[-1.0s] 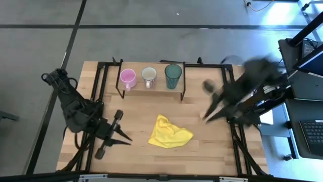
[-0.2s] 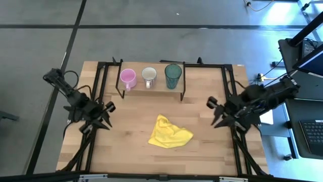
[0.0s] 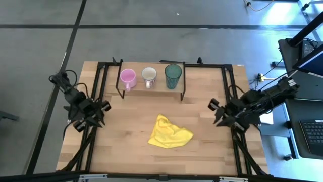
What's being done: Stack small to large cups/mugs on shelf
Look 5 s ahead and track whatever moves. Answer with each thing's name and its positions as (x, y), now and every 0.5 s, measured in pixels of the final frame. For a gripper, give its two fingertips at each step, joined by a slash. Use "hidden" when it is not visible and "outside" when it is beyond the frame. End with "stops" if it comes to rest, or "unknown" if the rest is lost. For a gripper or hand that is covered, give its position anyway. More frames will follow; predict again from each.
robot's left gripper: (105, 126)/(103, 127) (113, 129)/(111, 131) (116, 130)/(114, 132) (113, 134)/(111, 135) stops
robot's right gripper: (214, 126)/(211, 124) (214, 122)/(212, 120) (213, 129)/(211, 127) (207, 132)/(206, 130) stops

